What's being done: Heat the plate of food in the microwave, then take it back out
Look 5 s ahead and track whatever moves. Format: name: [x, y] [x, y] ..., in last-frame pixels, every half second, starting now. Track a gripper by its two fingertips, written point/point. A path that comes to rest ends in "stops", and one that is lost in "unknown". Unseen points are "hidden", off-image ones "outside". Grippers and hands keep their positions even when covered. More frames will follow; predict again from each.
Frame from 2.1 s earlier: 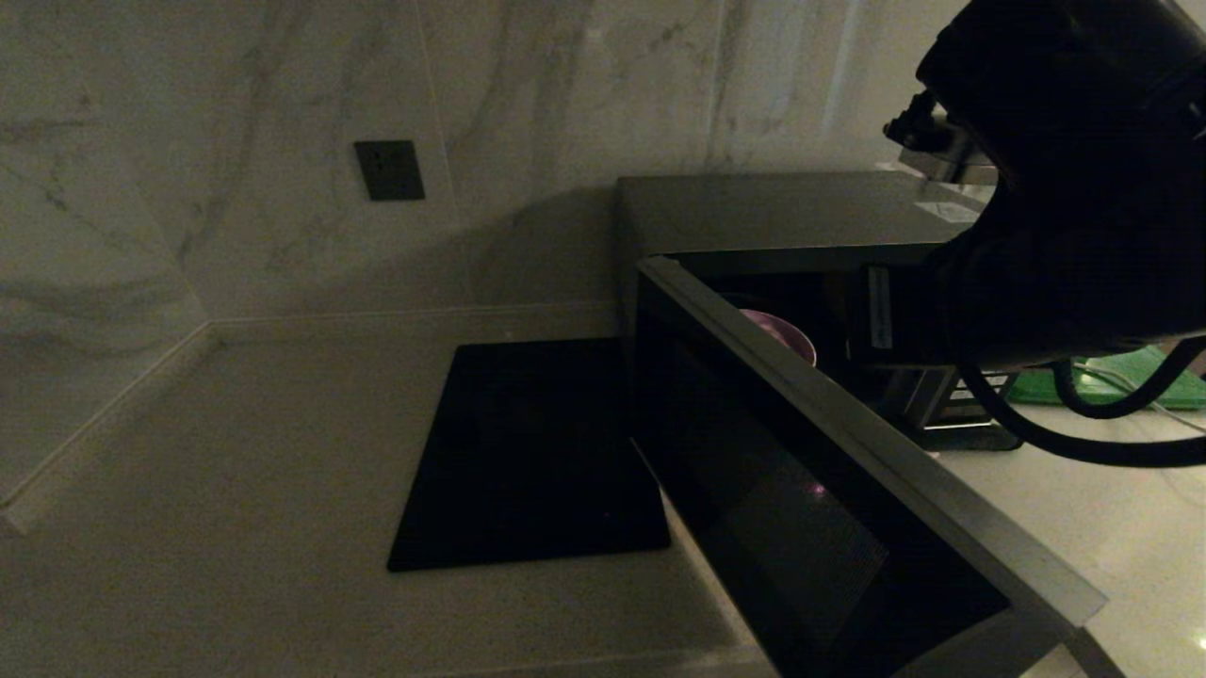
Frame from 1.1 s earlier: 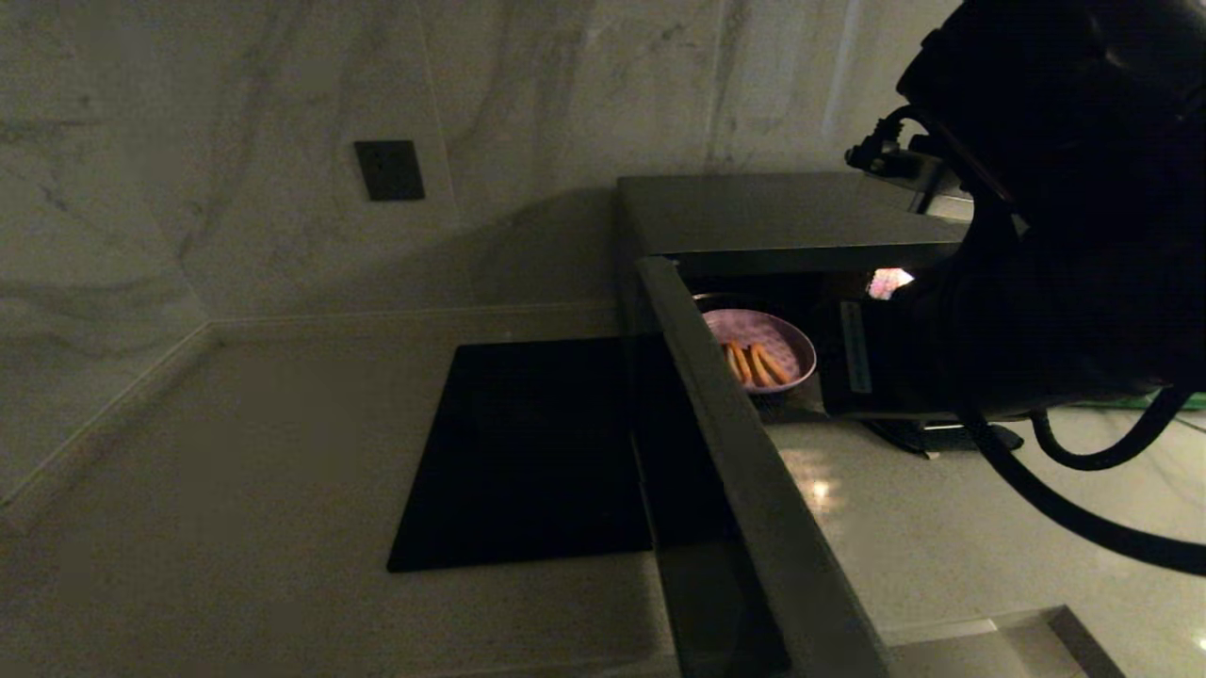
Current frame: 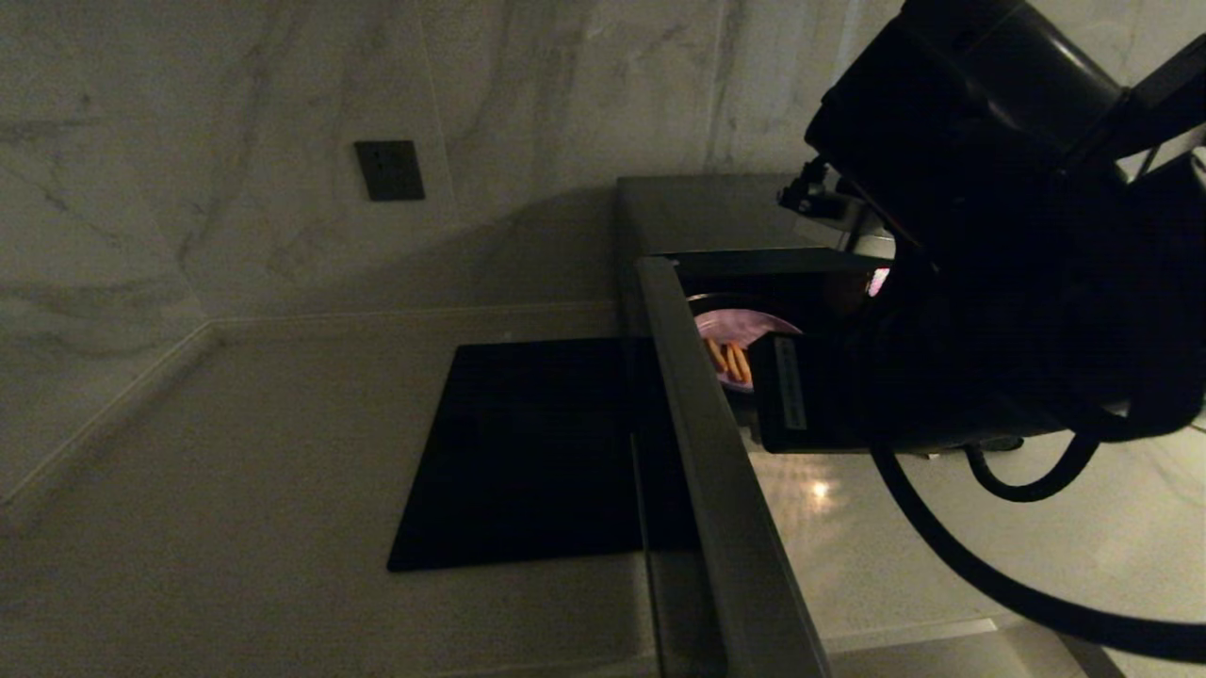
robot's right gripper: [772, 436]/[775, 436] [805, 391]/[808, 391] [829, 335]/[859, 356] [805, 362]/[853, 409] [804, 355]/[852, 409] [787, 374]/[835, 426] [776, 380]/[822, 432] [771, 385]/[818, 436] [775, 392]/[824, 444] [779, 389]/[828, 441] [776, 380]/[825, 431]

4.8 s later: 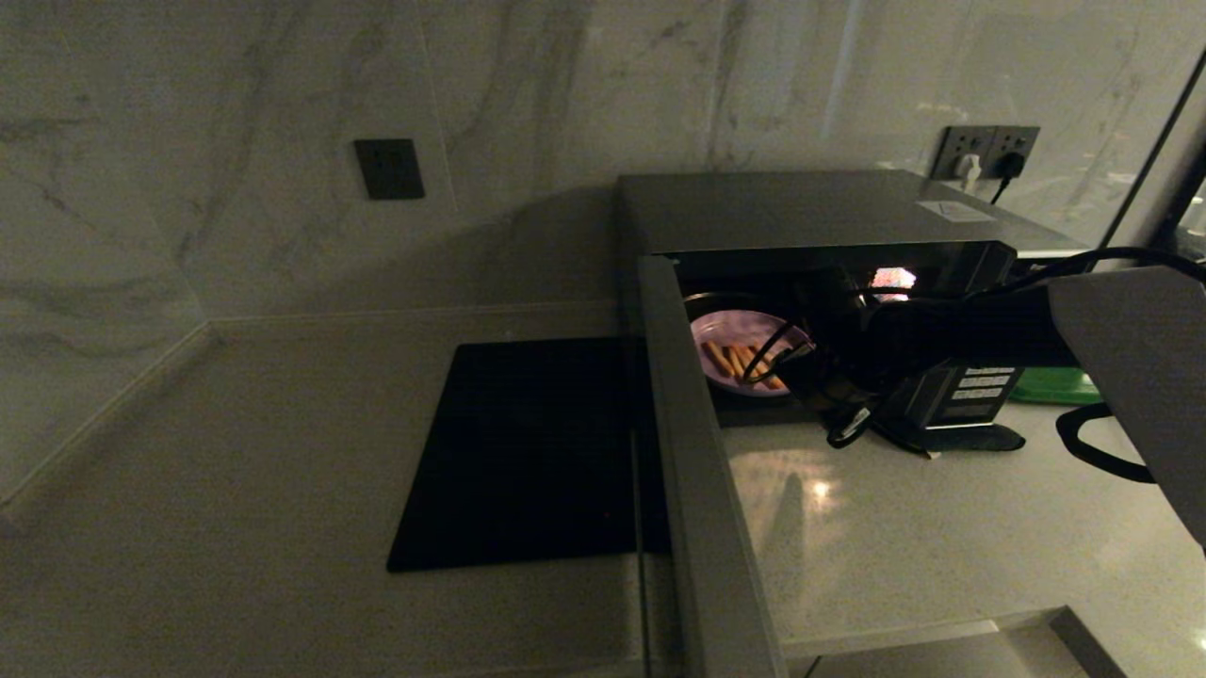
purple plate of fries: [750, 352] [748, 356] [746, 360] [745, 364] [752, 364] [764, 359] [793, 380] [895, 425] [1069, 435] [1197, 454] [1202, 490]
robot's right gripper: [778, 379]/[826, 432] [775, 384]/[823, 435] [787, 397]/[813, 424] [804, 403]/[806, 405] [811, 395]/[813, 397] [823, 385]/[825, 387] [869, 407]/[871, 409] [979, 460]/[982, 462] outside outside outside

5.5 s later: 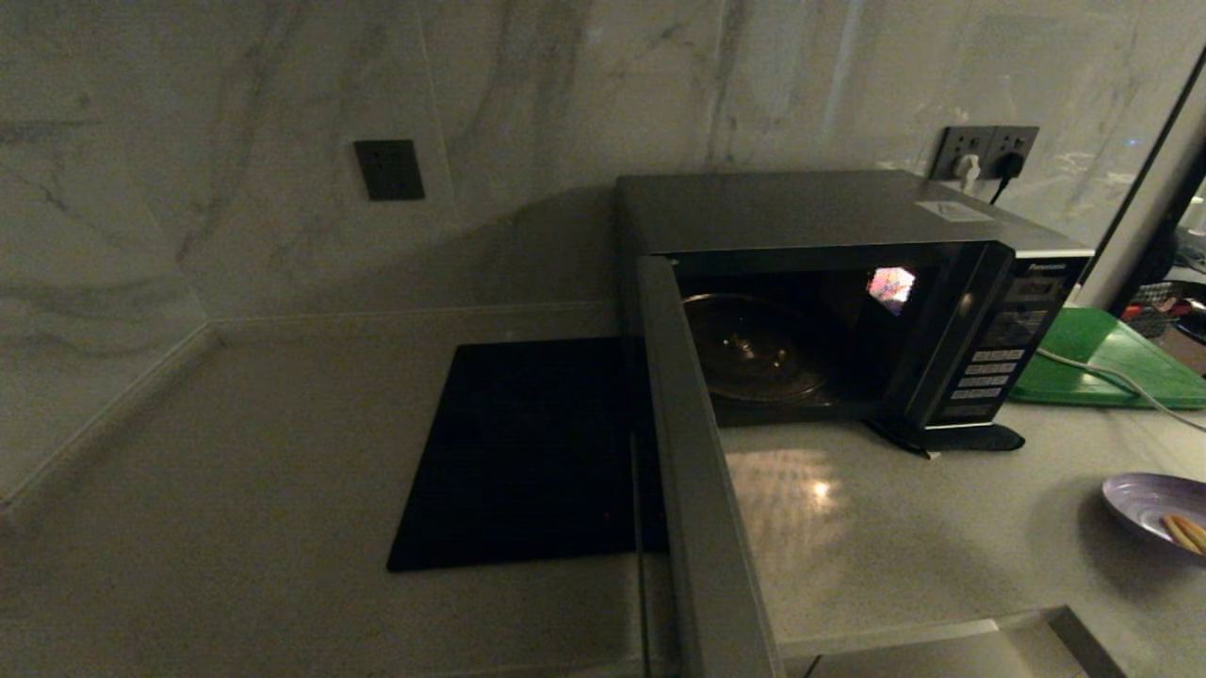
robot's right gripper: outside outside outside outside outside outside outside [1178, 231]/outside [1080, 216]/[1083, 217] [815, 225]/[818, 226] [684, 402]/[688, 402]

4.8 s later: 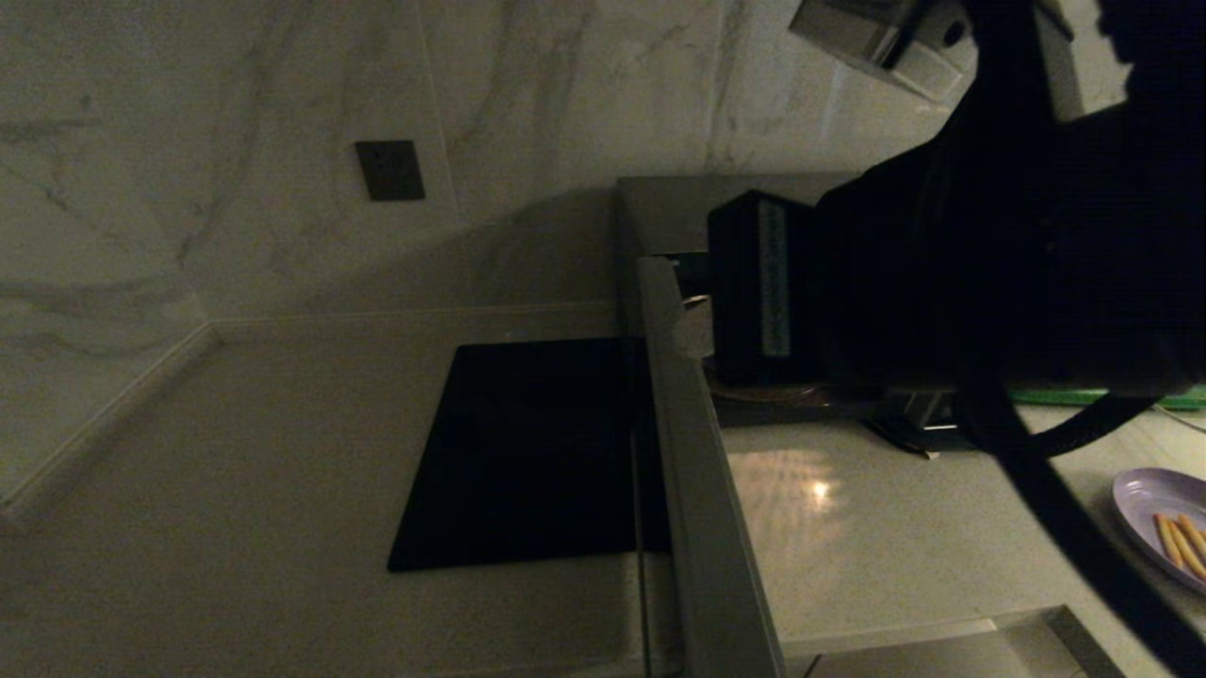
microwave door: [688, 508] [692, 508] [712, 508] [776, 500] [830, 483] [865, 445] [864, 407] [845, 376] [823, 356] stops
robot's right gripper: [696, 337]/[700, 338] [668, 438]/[672, 438] [671, 479]/[675, 479] [735, 455]/[738, 455] [799, 413]/[803, 414] [855, 385]/[858, 386] [916, 357]/[919, 358] [955, 310]/[958, 311] [938, 296]/[941, 297] [928, 287]/[930, 287] [921, 278]/[924, 278]

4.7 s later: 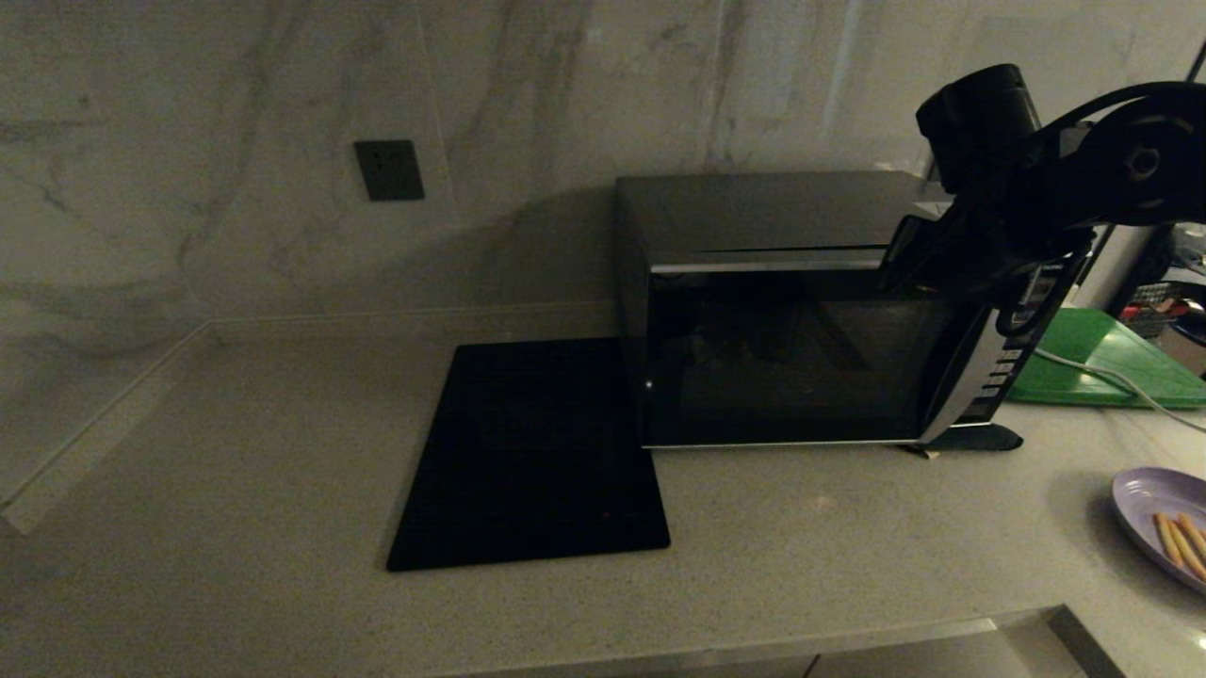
robot's right gripper: [926, 284]/[929, 284] [919, 277]/[922, 278] [916, 271]/[919, 272] [984, 279]/[987, 279] outside outside outside outside outside outside outside

